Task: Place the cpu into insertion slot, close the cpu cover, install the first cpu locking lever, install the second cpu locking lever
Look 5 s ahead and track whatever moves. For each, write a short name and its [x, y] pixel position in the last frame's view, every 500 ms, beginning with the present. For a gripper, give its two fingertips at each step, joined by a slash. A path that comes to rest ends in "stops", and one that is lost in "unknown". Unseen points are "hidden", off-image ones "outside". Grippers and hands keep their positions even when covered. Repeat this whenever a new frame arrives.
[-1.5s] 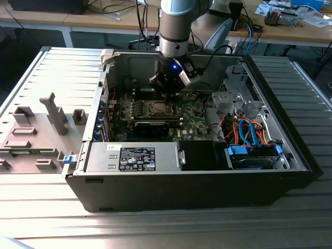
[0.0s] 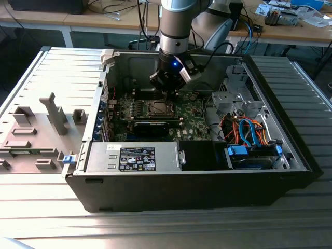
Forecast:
gripper: [168, 99]/[167, 99] [163, 98]/[163, 99] [157, 98]/[157, 98] [154, 98]/[154, 98] [155, 97]/[155, 97] [156, 98]/[156, 98] [158, 98]/[158, 98] [161, 99]/[161, 99] [163, 99]/[163, 99] stops

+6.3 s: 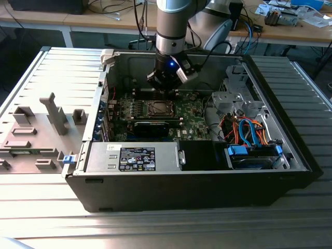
gripper: [166, 98]/[165, 98] [166, 102]/[166, 102] [166, 106]/[166, 106] [167, 110]/[166, 110] [167, 109]/[167, 109] [167, 107]/[167, 107] [167, 104]/[167, 104] [167, 103]/[167, 103] [167, 101]/[167, 101] [168, 98]/[167, 98] [168, 98]/[168, 98]

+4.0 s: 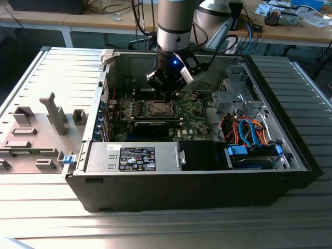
gripper: [167, 101]/[167, 101] [168, 98]/[167, 98] [168, 98]/[168, 98] [168, 98]/[168, 98] [168, 98]/[168, 98] [168, 98]/[168, 98] [168, 99]/[168, 99] [168, 99]/[168, 99] [168, 102]/[167, 102] [168, 106]/[167, 106] [167, 109]/[167, 109]

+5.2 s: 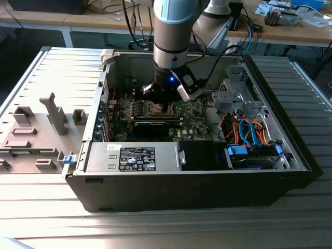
gripper: [165, 110]/[165, 110] [160, 112]/[159, 112] [156, 114]/[156, 114] [151, 114]/[150, 114] [147, 115]/[146, 115] [147, 115]/[146, 115] [146, 114]/[146, 114] [147, 115]/[146, 115] [146, 116]/[146, 116] [149, 115]/[149, 115] [157, 112]/[157, 112]

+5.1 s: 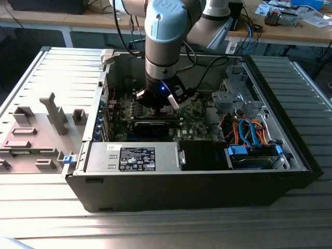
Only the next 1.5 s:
gripper: [158, 112]/[158, 112] [159, 110]/[159, 110] [159, 108]/[159, 108] [160, 102]/[160, 102]

